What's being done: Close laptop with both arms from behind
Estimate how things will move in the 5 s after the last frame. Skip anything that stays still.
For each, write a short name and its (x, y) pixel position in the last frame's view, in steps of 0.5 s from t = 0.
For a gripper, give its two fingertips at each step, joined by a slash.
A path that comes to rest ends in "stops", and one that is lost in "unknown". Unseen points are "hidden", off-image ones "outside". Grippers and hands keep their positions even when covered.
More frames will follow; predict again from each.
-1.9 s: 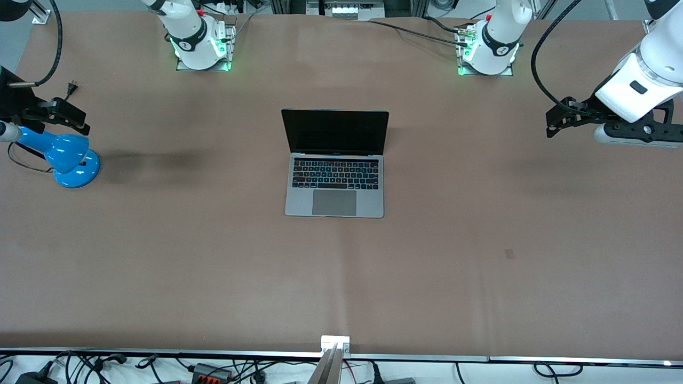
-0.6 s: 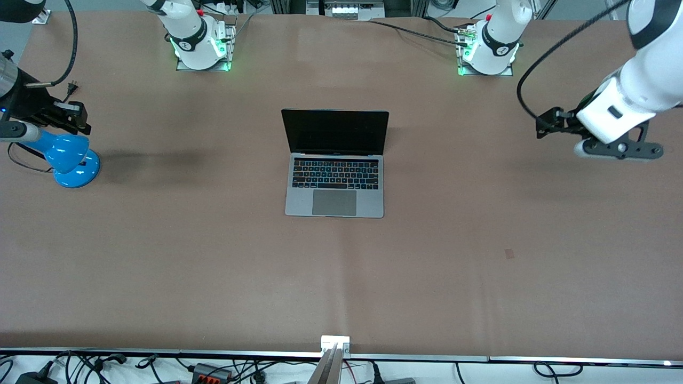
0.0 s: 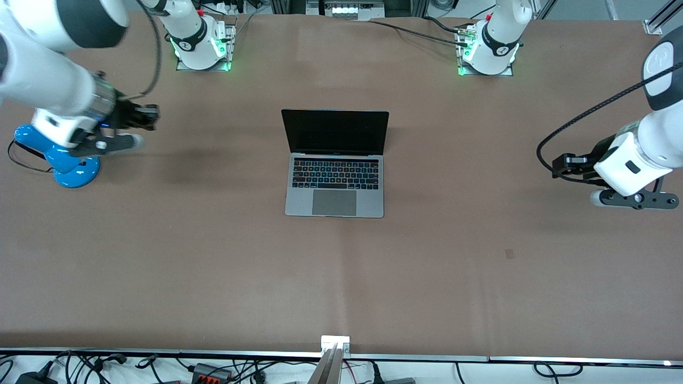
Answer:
silver laptop: (335, 163) (335, 163) (335, 163) (335, 163) (335, 163) (335, 166) (335, 171) (335, 177) (335, 180) stops
robot's left gripper: (553, 174)/(582, 176) (555, 158)/(556, 158) (504, 126)/(504, 127) (439, 103)/(439, 103) (388, 98)/(388, 98) (374, 97)/(374, 97) (366, 115)/(366, 115) (373, 141)/(373, 141) (371, 151)/(371, 152) (371, 166)/(371, 167) (371, 181)/(371, 181)
robot's right gripper: (154, 127)/(154, 127) (226, 108)/(227, 108) (276, 84)/(277, 84) (296, 91)/(296, 91) (299, 102)/(299, 102) (298, 111)/(298, 111) (299, 121)/(299, 121) (303, 133)/(303, 133) (301, 151)/(302, 151) (300, 168)/(301, 168) (299, 186)/(300, 186)

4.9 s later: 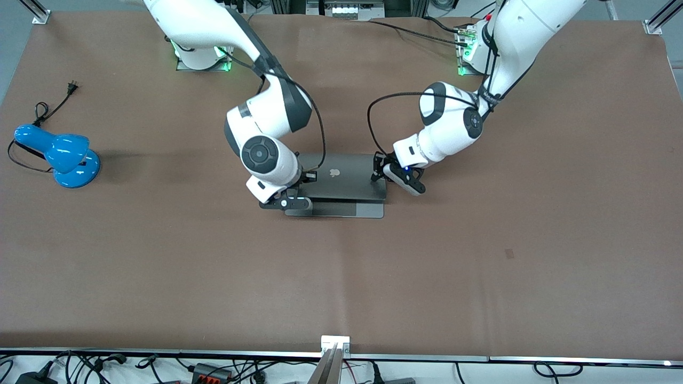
robot's left gripper: (371, 178)/(371, 178) (367, 191)/(368, 191) (364, 198)/(365, 198) (364, 199)/(364, 199) (367, 203)/(368, 203) (372, 202)/(372, 202) (405, 184)/(406, 184) (453, 171)/(453, 171) (476, 165)/(477, 166) (501, 156)/(506, 160) (519, 133)/(552, 148)
robot's right gripper: (299, 182)/(299, 182) (302, 192)/(302, 193) (301, 195)/(301, 195) (301, 196)/(301, 196) (282, 203)/(282, 203) (253, 196)/(254, 196) (250, 197)/(253, 197) (214, 197)/(243, 199) (133, 197)/(171, 202) (61, 184)/(98, 190) (27, 171)/(69, 175)

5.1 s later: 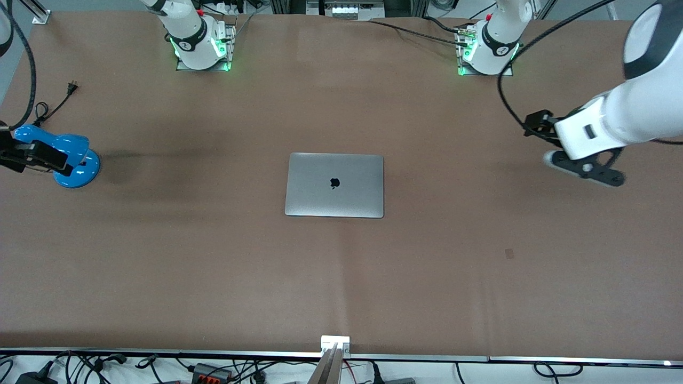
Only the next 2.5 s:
robot's left gripper: (527, 132)/(565, 146) (572, 142)/(618, 146) (556, 141)/(601, 145) (556, 136)/(601, 138) stops
robot's right gripper: (25, 168)/(69, 172) (42, 146)/(84, 149) (48, 136)/(89, 139) (49, 136)/(90, 138) stops

